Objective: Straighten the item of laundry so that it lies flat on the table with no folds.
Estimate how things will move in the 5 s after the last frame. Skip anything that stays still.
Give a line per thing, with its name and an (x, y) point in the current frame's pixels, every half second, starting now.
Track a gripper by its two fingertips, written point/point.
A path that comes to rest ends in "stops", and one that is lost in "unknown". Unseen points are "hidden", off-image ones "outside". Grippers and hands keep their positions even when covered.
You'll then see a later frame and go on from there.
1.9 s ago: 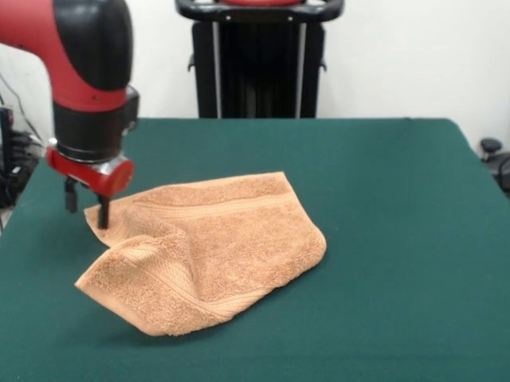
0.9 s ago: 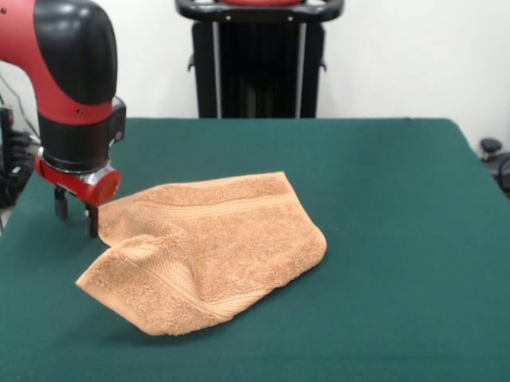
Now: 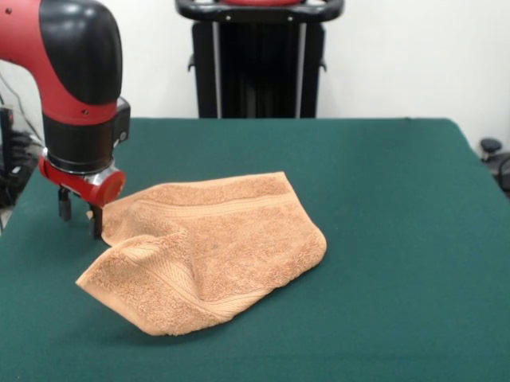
gripper: (94, 233)/(72, 220) (91, 230)/(70, 217) (76, 218)/(54, 205) (67, 206)/(44, 192) (72, 208)/(49, 194) (80, 210)/(57, 196) (91, 213)/(69, 199) (119, 217)/(95, 204) (133, 222)/(109, 210) (143, 245)/(120, 233) (143, 246)/(120, 234)

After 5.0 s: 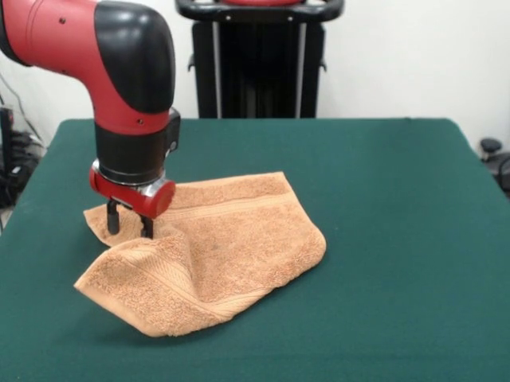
orange towel: (202, 251) (202, 251) (200, 251) (183, 258) stops
gripper: (143, 246)/(120, 234) (142, 246)/(119, 233) (139, 245)/(117, 233) (97, 231)/(76, 218) (64, 192)/(46, 179) (74, 176)/(55, 164) (73, 155)/(54, 143) (77, 149)/(58, 137) (81, 164)/(61, 152) (88, 195)/(68, 183) (107, 210)/(87, 198)

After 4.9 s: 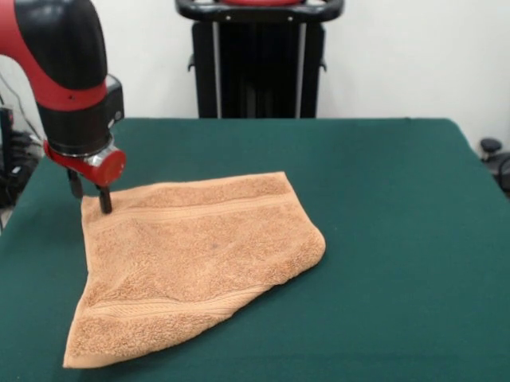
orange towel: (184, 258) (184, 258) (184, 258) (184, 258) (184, 258) (184, 258) (184, 258) (182, 258) (178, 257) (175, 256) (146, 236)
gripper: (105, 209)/(85, 198) (106, 213)/(86, 202) (105, 213)/(85, 202) (104, 213)/(84, 202) (103, 213)/(83, 202) (103, 213)/(83, 202) (103, 213)/(83, 202) (102, 213)/(85, 203) (92, 210)/(92, 210) (92, 209)/(92, 209) (82, 184)/(82, 184)

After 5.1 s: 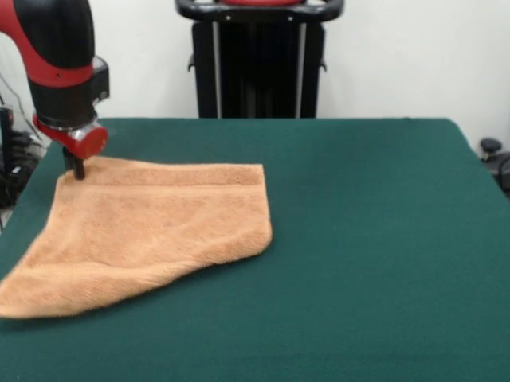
orange towel: (139, 231) (116, 194) (116, 190) (120, 192) (121, 191) (121, 190) (131, 195) (132, 189) (137, 198) (136, 211) (138, 221)
gripper: (78, 175)/(78, 175) (69, 143)/(69, 143) (74, 139)/(74, 138) (94, 149)/(94, 149) (99, 148)/(99, 148) (112, 147)/(112, 147) (126, 140)/(125, 140) (116, 124)/(116, 124) (114, 169)/(114, 169) (151, 232)/(151, 232) (180, 261)/(180, 261)

